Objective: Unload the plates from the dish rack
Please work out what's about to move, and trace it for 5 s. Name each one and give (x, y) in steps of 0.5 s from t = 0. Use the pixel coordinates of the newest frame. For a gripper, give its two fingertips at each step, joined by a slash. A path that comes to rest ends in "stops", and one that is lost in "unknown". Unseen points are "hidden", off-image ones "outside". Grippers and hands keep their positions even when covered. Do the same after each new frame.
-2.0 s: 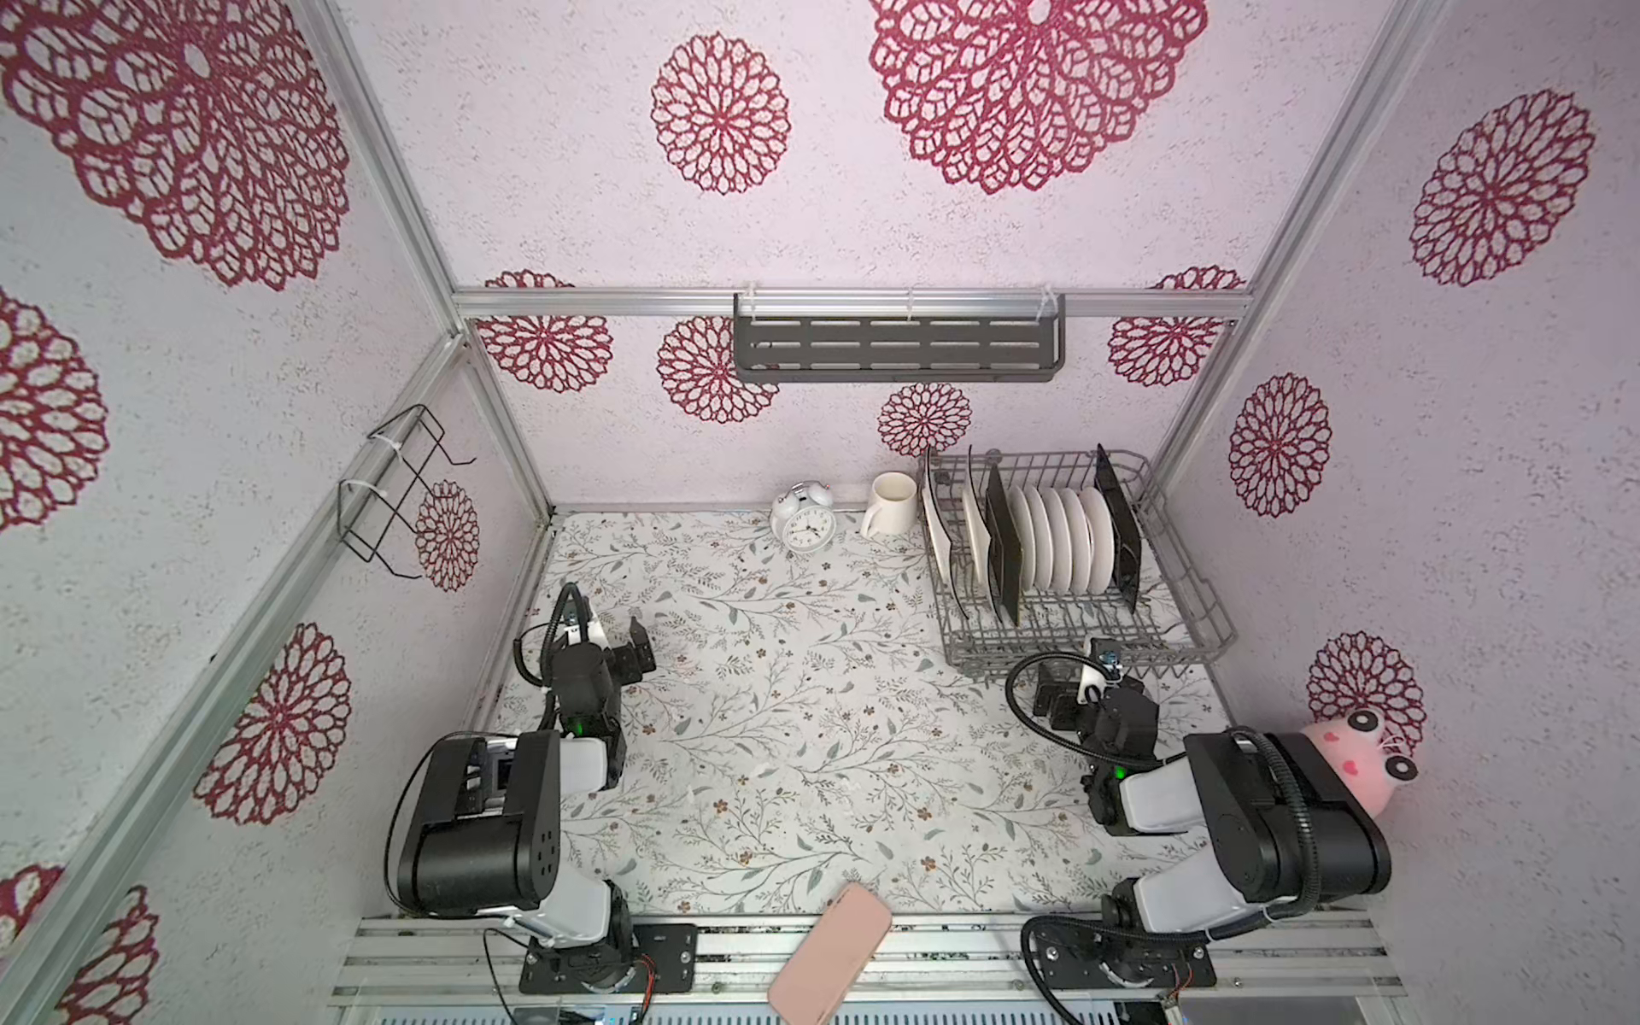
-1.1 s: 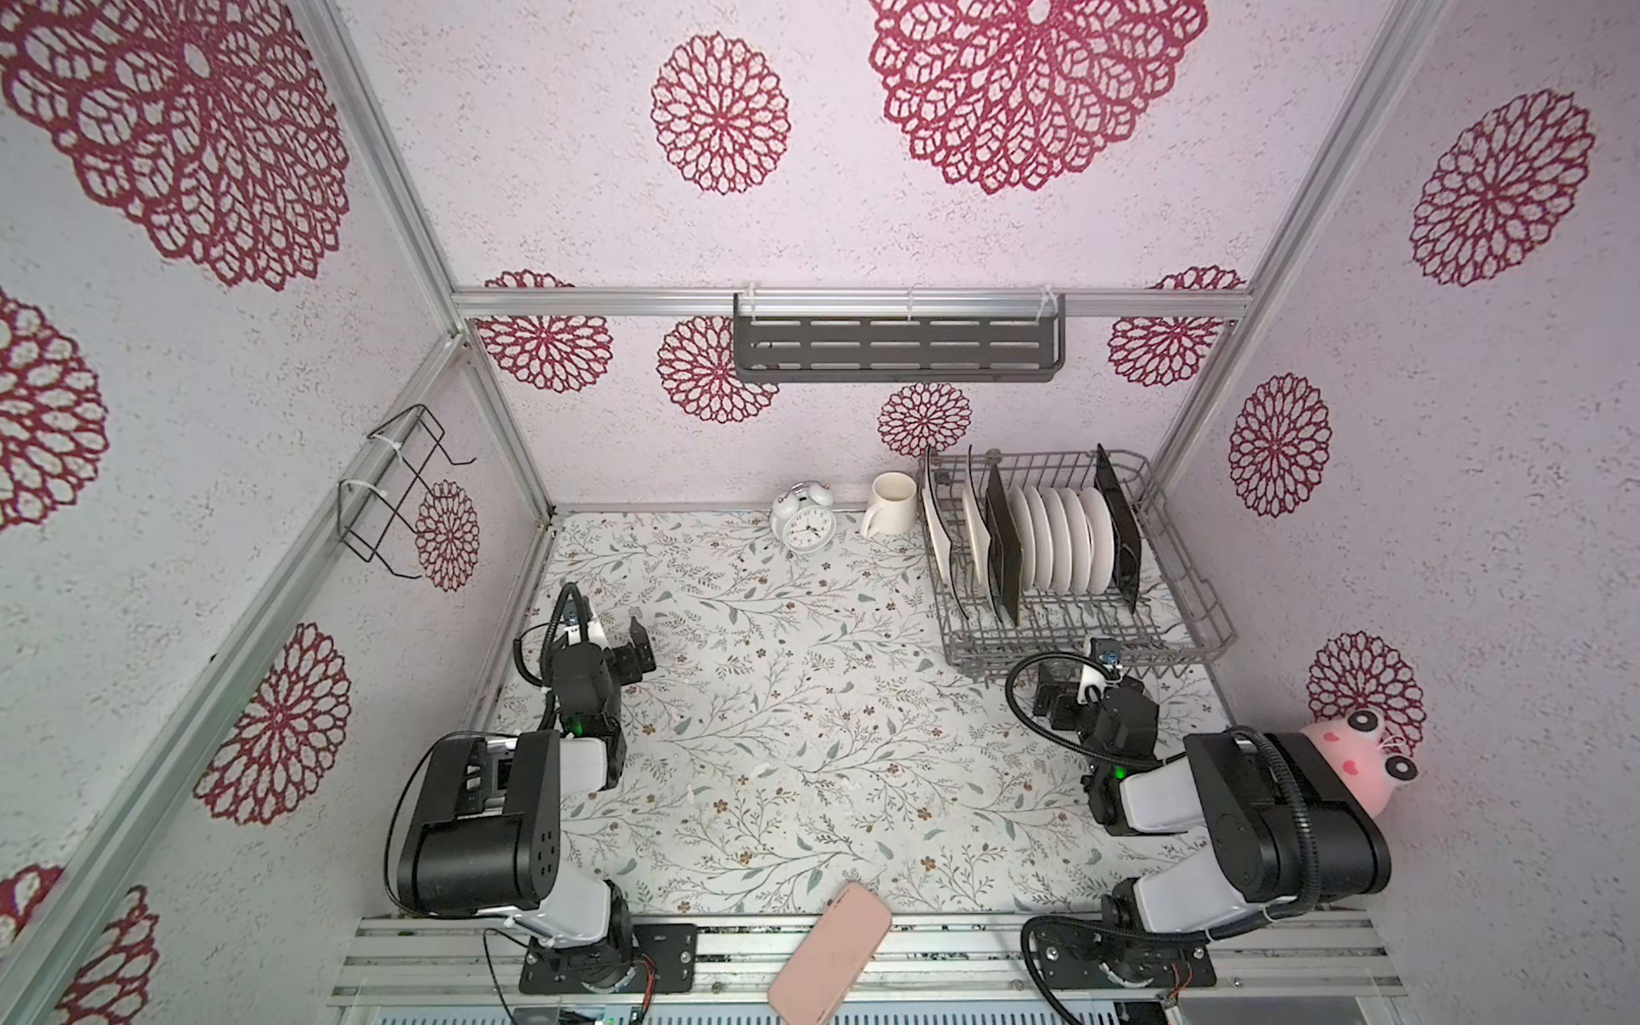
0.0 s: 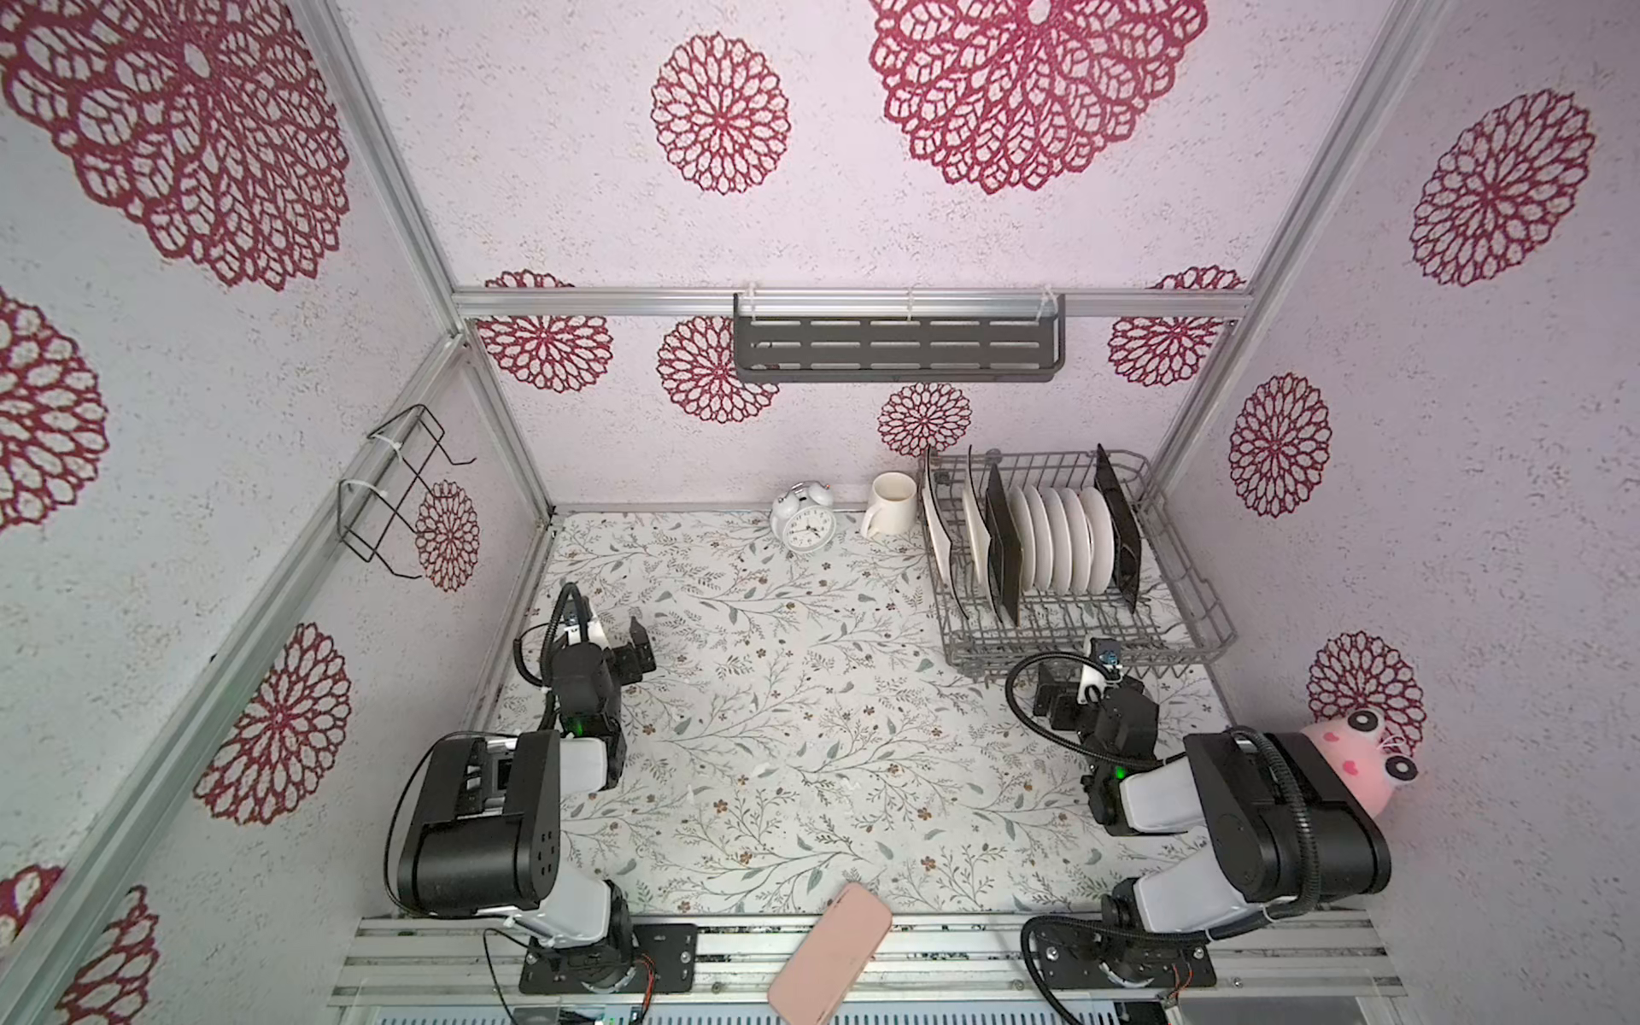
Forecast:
robot's left gripper: (568, 637)/(633, 622) (568, 637)/(633, 622) (568, 637)/(633, 622) (568, 637)/(633, 622) (565, 635)/(629, 621) (557, 558)/(629, 544) (710, 479)/(781, 492) (816, 441)/(881, 451) (793, 481)/(860, 486) (708, 496)/(779, 491) (669, 505)/(742, 496)
robot's right gripper: (1042, 669)/(1107, 672) (1042, 669)/(1107, 672) (1042, 669)/(1107, 672) (1042, 669)/(1107, 672) (1043, 669)/(1105, 671) (1049, 658)/(1102, 660) (1045, 548)/(1102, 541) (996, 518)/(1044, 511) (947, 584)/(989, 569) (928, 584)/(970, 568) (925, 563)/(965, 551)

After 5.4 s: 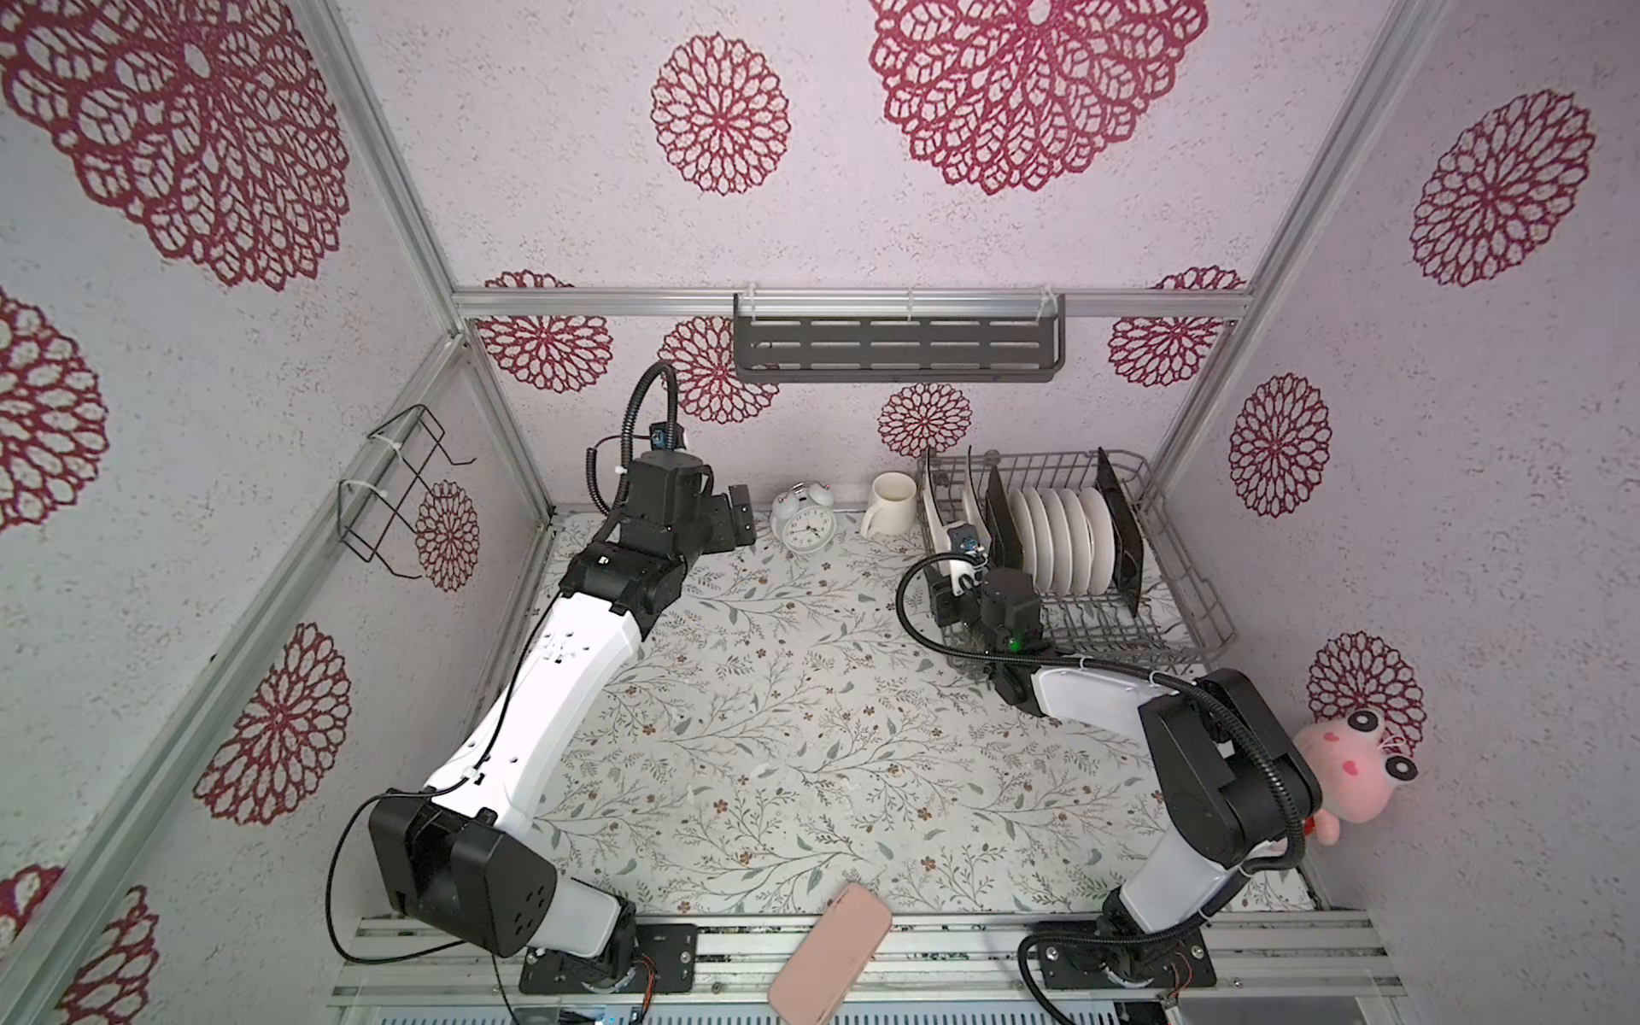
white square plate: (938, 530) (938, 530) (935, 530) (935, 530) (938, 530) (942, 528) (946, 525) (946, 518) (938, 515) (900, 517) (848, 531)
robot's left gripper: (669, 508)/(741, 498) (671, 511)/(742, 500) (670, 520)/(740, 508) (673, 523)/(741, 510) (677, 537)/(744, 523) (679, 545)/(745, 530) (680, 546)/(745, 531) (686, 546)/(750, 530) (693, 547)/(756, 531) (685, 538)/(743, 518) (691, 524)/(723, 490)
robot's right gripper: (925, 566)/(956, 555) (933, 558)/(944, 554) (938, 557)/(942, 555) (938, 560)/(942, 558) (937, 555)/(941, 553) (941, 547)/(945, 545) (953, 531)/(957, 530) (954, 511)/(959, 509) (949, 498)/(953, 496) (908, 497)/(912, 495) (853, 518)/(857, 515)

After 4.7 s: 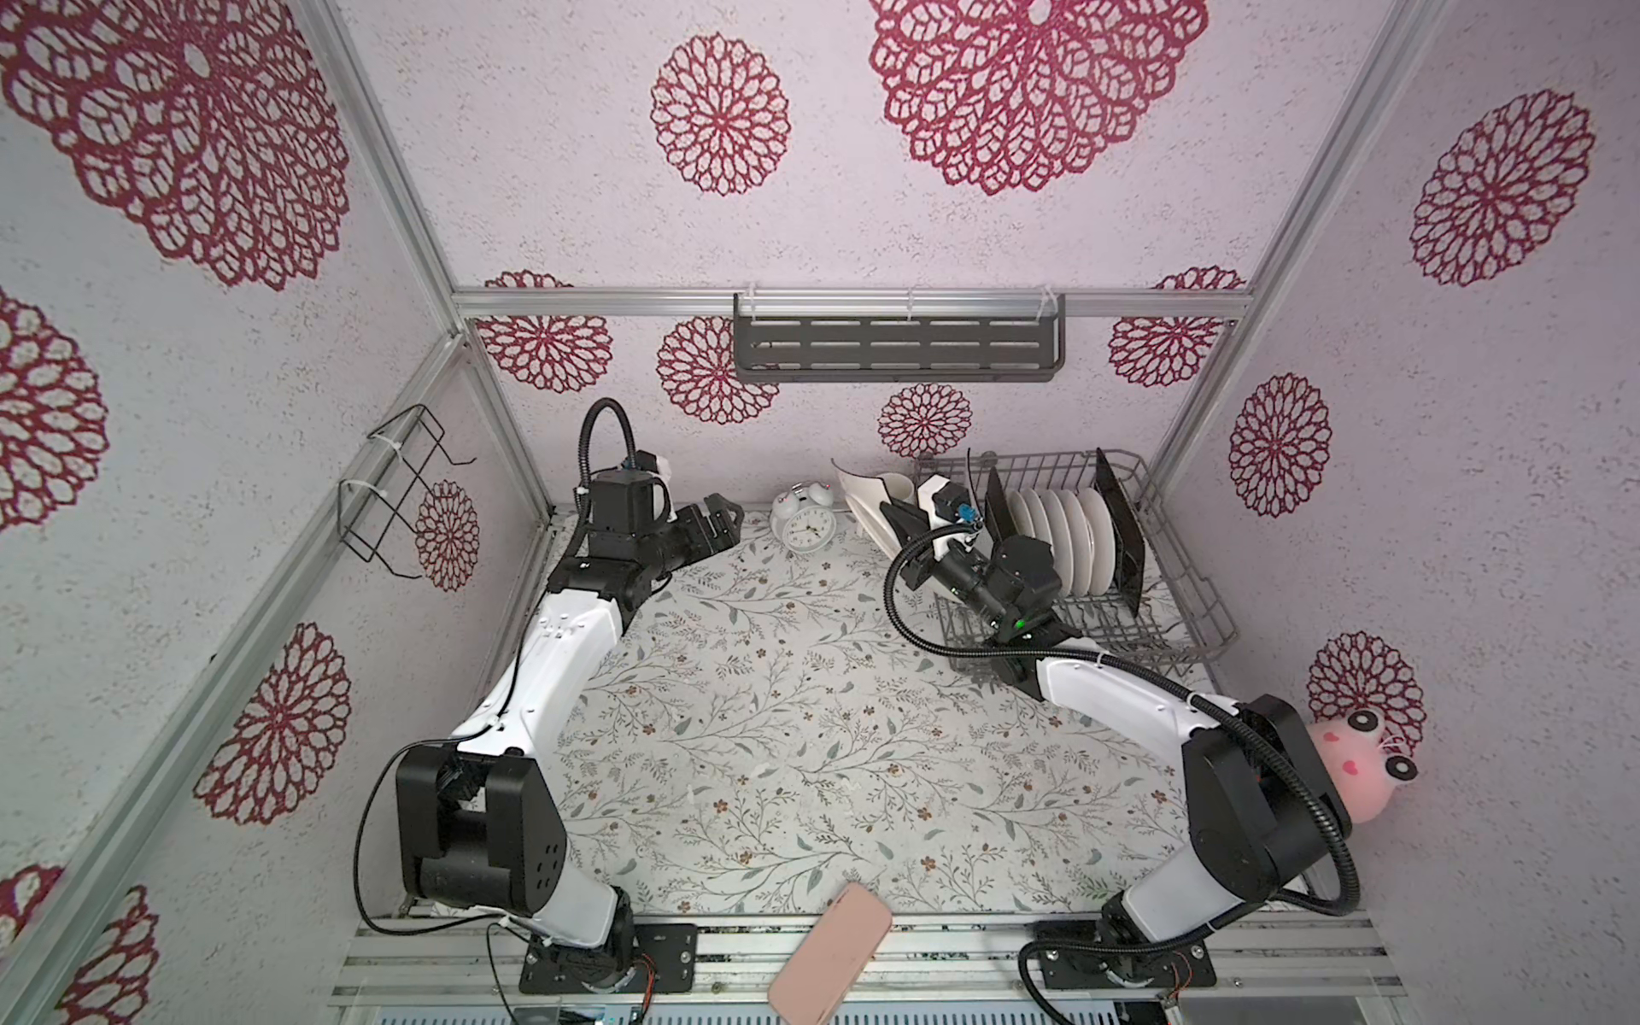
white square plate: (879, 518) (828, 541) (792, 587) (805, 596) (817, 605) (818, 606) (812, 598) stops
robot's left gripper: (688, 535)/(740, 511) (698, 531)/(723, 494) (746, 601)/(762, 555) (768, 615)/(777, 574) (786, 624)/(791, 593) (784, 626)/(789, 597) (771, 611)/(778, 584) (744, 604)/(756, 583) (732, 615)/(757, 574) (764, 610)/(786, 573) (770, 590)/(776, 578)
robot's right gripper: (883, 503)/(887, 500) (828, 546)/(831, 542) (777, 611)/(778, 606) (776, 646)/(777, 641) (772, 663)/(772, 658) (772, 666)/(771, 662) (763, 658)/(763, 654) (778, 616)/(779, 612) (780, 615)/(781, 611) (767, 627)/(768, 623) (759, 626)/(760, 622)

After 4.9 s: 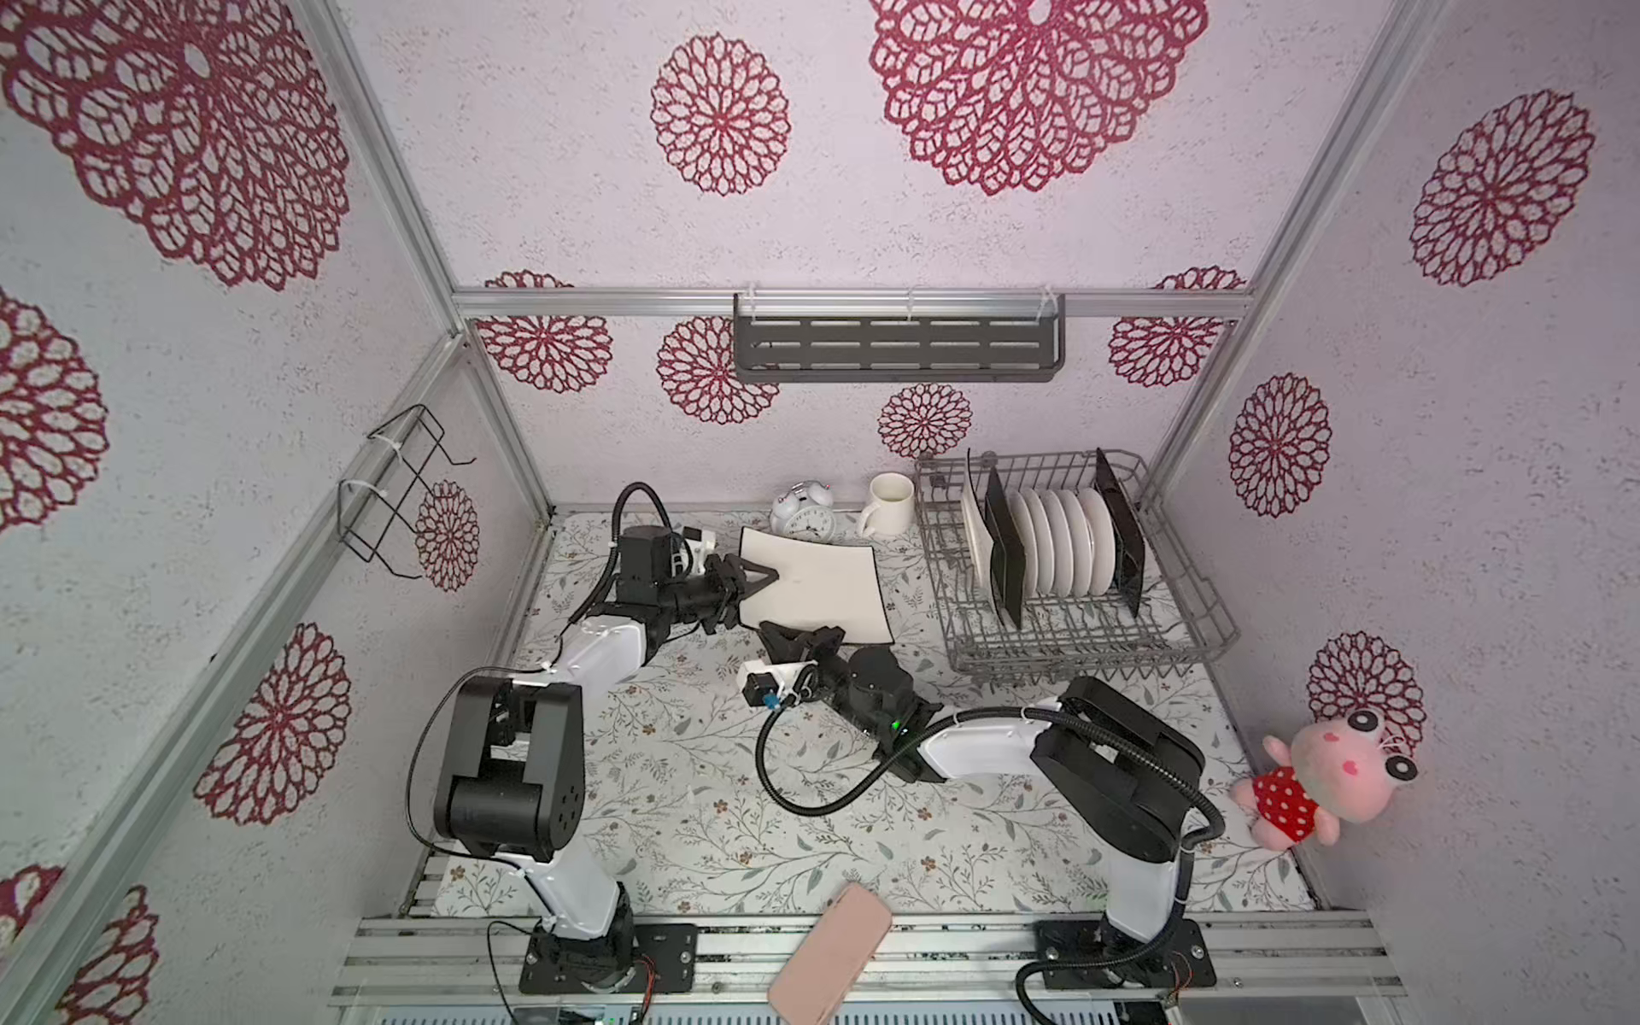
white square plate: (812, 587) (797, 590) (782, 593) (732, 608) (713, 607) (694, 597) (677, 595) (672, 590) (659, 583) (676, 569) (694, 577)
robot's left gripper: (769, 595)/(779, 575) (771, 588)/(774, 581) (751, 602)/(754, 595) (687, 622)/(691, 614) (666, 619)/(670, 612) (658, 615)/(661, 608) (646, 617)/(648, 610) (642, 622)/(644, 614) (629, 623)/(630, 614) (656, 595)/(657, 586) (688, 613)/(690, 601)
robot's right gripper: (758, 630)/(760, 626) (758, 628)/(759, 624) (737, 632)/(761, 585) (845, 520)/(913, 476) (880, 538)/(931, 516) (900, 551)/(945, 537) (903, 555)/(947, 542) (903, 559)/(946, 547) (905, 559)/(948, 547) (907, 558)/(951, 545) (908, 543)/(951, 531)

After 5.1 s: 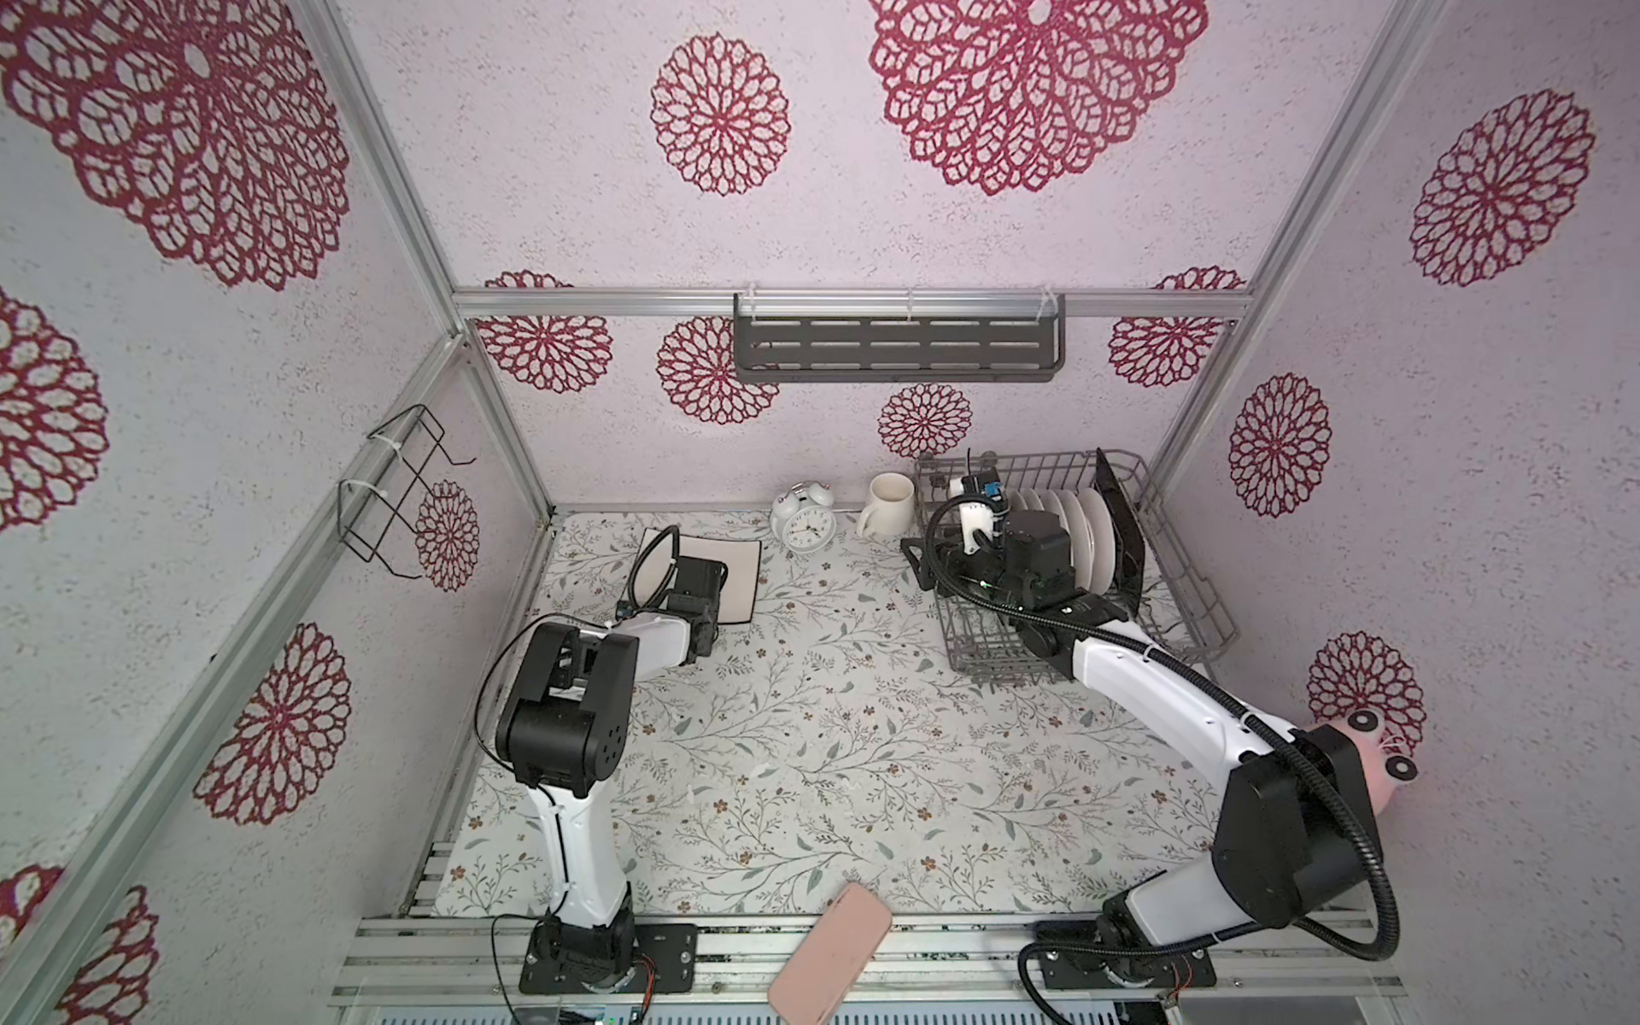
white square plate: (976, 533) (976, 533) (976, 533) (976, 533) (976, 533) (976, 533) (976, 533) (975, 533) (959, 527) (925, 521) (829, 550)
robot's left gripper: (696, 628)/(699, 611) (706, 651)/(717, 620) (670, 620)/(703, 587) (643, 598)/(683, 567) (643, 591)/(686, 557) (642, 589)/(687, 551) (637, 588)/(682, 549) (640, 592)/(685, 553) (647, 586)/(693, 546) (668, 575)/(712, 539) (686, 554)/(719, 516)
robot's right gripper: (904, 543)/(946, 533) (899, 553)/(939, 544) (961, 482)/(1001, 482) (951, 536)/(990, 537) (960, 574)/(1002, 569) (957, 572)/(994, 564) (959, 570)/(992, 561) (970, 562)/(985, 558) (974, 572)/(981, 569) (943, 569)/(949, 564) (861, 593)/(864, 585)

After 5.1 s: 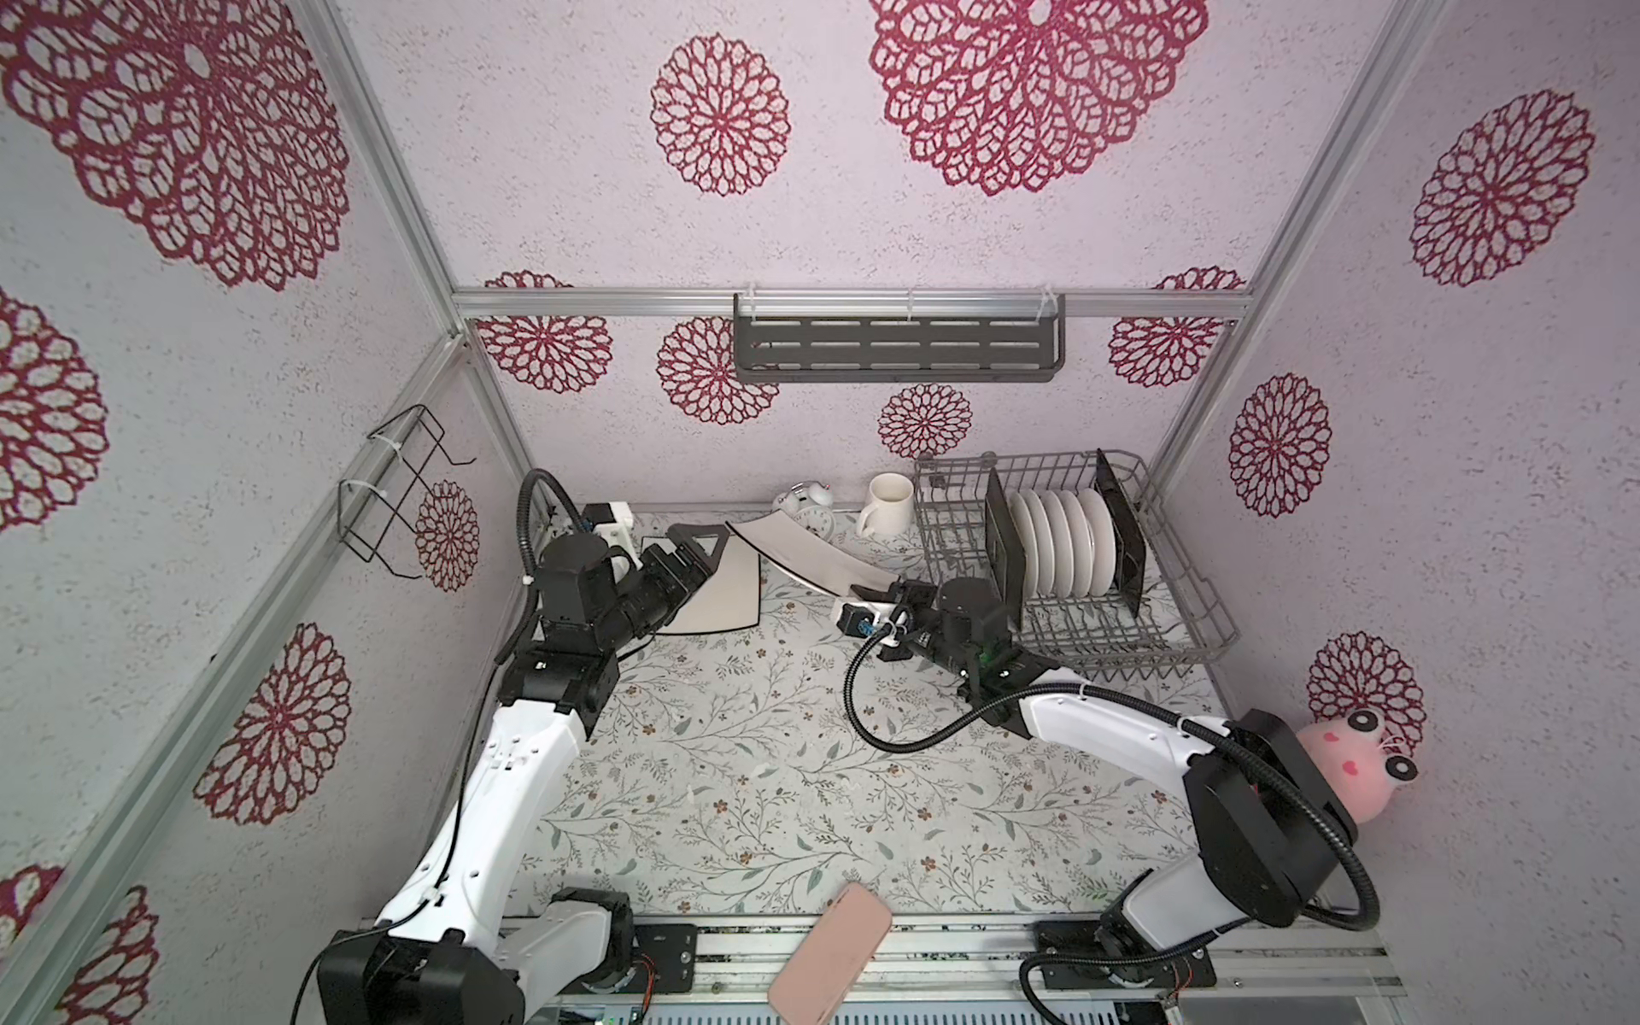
white square plate: (810, 556) (766, 548) (724, 556) (721, 555) (722, 560) (717, 569) (713, 577) (711, 585) (714, 590) (712, 594) (697, 592)
robot's left gripper: (696, 569)/(726, 531) (713, 607)/(741, 564) (714, 619)/(740, 575) (712, 622)/(734, 582) (713, 591)/(719, 574) (706, 601)/(709, 593) (707, 621)/(708, 614) (706, 615)/(708, 608) (707, 626)/(709, 619) (700, 625)/(701, 618) (685, 625)/(686, 618)
robot's right gripper: (851, 595)/(854, 587) (806, 584)/(808, 576) (771, 588)/(772, 580) (769, 590)/(769, 583) (767, 597)/(767, 590) (759, 597)/(758, 591) (754, 611)/(754, 604) (748, 605)/(749, 577) (758, 618)/(770, 566) (771, 613)/(789, 561) (810, 567)/(841, 517)

